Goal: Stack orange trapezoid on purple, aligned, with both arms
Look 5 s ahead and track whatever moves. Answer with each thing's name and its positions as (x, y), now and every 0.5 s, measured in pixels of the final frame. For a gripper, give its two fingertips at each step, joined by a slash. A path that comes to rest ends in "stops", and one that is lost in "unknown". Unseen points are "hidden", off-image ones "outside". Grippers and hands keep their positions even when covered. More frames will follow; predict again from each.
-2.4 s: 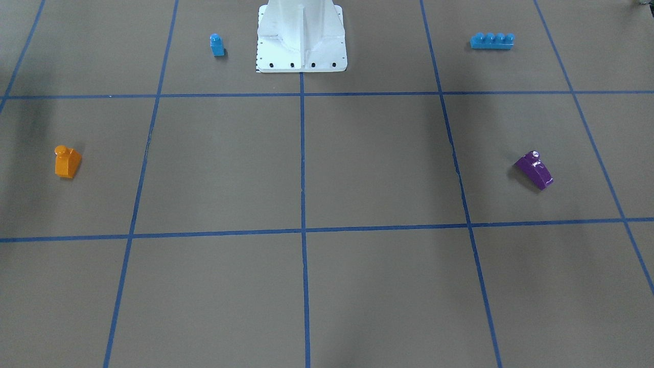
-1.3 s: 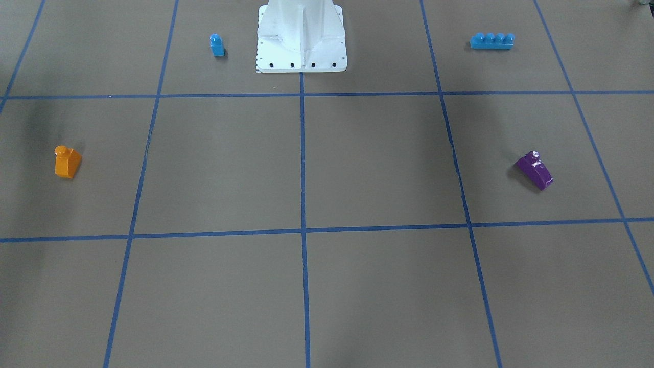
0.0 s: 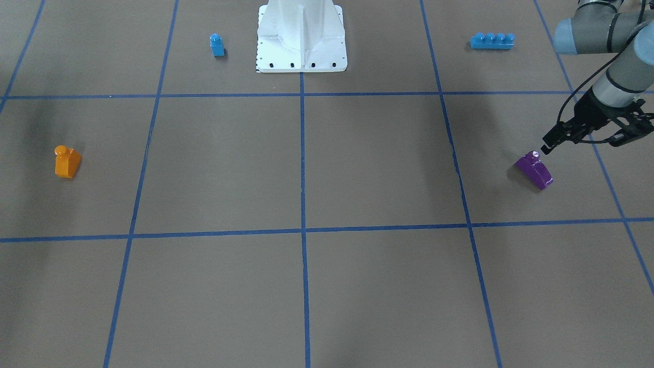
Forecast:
purple trapezoid block: (534, 171) (534, 171) (533, 171) (530, 173) (487, 175) (436, 177) (372, 177) (309, 178) stops
robot's left gripper: (572, 142)/(544, 152) (552, 153)/(525, 162) (538, 160)/(520, 167) (529, 162)/(518, 165) (503, 163)/(492, 164) (429, 165)/(416, 164) (345, 162)/(332, 160) (316, 168)/(303, 167) (313, 169)/(300, 168) (313, 168)/(300, 167) (315, 166)/(295, 165)

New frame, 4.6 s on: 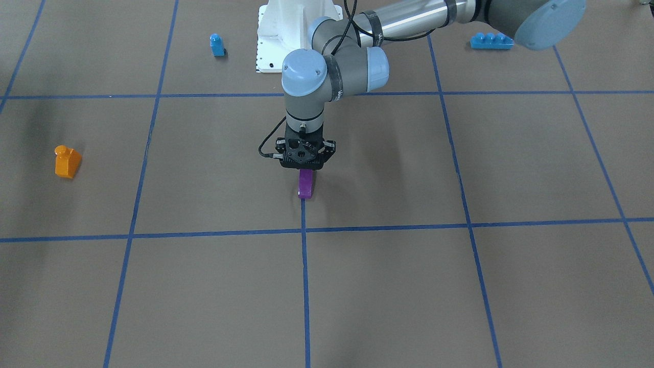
orange trapezoid block: (67, 163) (67, 163) (67, 163) (67, 163) (67, 163) (67, 163) (67, 163) (78, 168) (99, 172) (172, 166) (228, 162)
robot's left gripper: (313, 168)/(299, 167) (321, 164)/(293, 162) (405, 145)/(366, 136) (529, 150)/(487, 133) (548, 151)/(506, 132) (547, 151)/(505, 132) (547, 151)/(505, 132) (547, 150)/(505, 132) (559, 145)/(517, 130) (595, 140)/(552, 129) (612, 138)/(568, 128)
robot's right gripper: outside outside (10, 164)/outside (55, 163)/(16, 170) (67, 159)/(30, 163) (76, 156)/(39, 158) (78, 162)/(52, 164) (78, 163)/(65, 164) (107, 174)/(93, 176) (172, 175)/(158, 177) (263, 149)/(249, 149)

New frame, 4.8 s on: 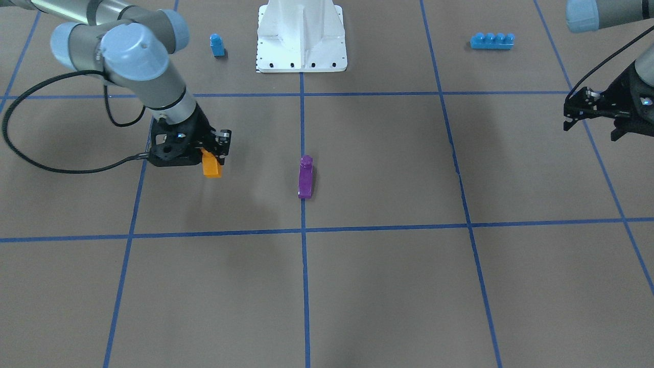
orange trapezoid block: (211, 163) (247, 161) (284, 160) (302, 161) (301, 163) (302, 162) (303, 162) (304, 162) (304, 163) stops
robot's right gripper: (221, 161)/(207, 162) (292, 146)/(279, 146) (310, 152)/(297, 152) (311, 160)/(297, 160) (310, 161)/(297, 160) (311, 160)/(297, 159) (311, 160)/(298, 160) (312, 161)/(299, 160) (312, 162)/(298, 162) (314, 167)/(301, 166) (314, 167)/(301, 167)

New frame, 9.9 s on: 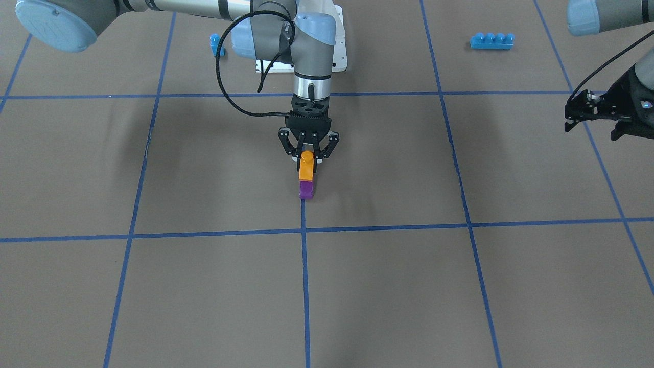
robot's left gripper: (610, 137)/(567, 129) (610, 137)/(567, 129) (610, 137)/(567, 129) (610, 138)/(567, 130) (610, 138)/(567, 130) (610, 138)/(567, 130) (610, 138)/(567, 130) (610, 137)/(566, 129) (610, 136)/(566, 128) (615, 135)/(572, 128) outside/(642, 128)
robot's right gripper: (314, 170)/(300, 169) (314, 171)/(300, 170) (313, 172)/(299, 171) (313, 169)/(300, 168) (312, 168)/(298, 167) (310, 168)/(297, 167) (313, 167)/(294, 166) (320, 168)/(284, 164) (287, 181)/(248, 178) (228, 184)/(183, 185) (66, 192)/(12, 201)

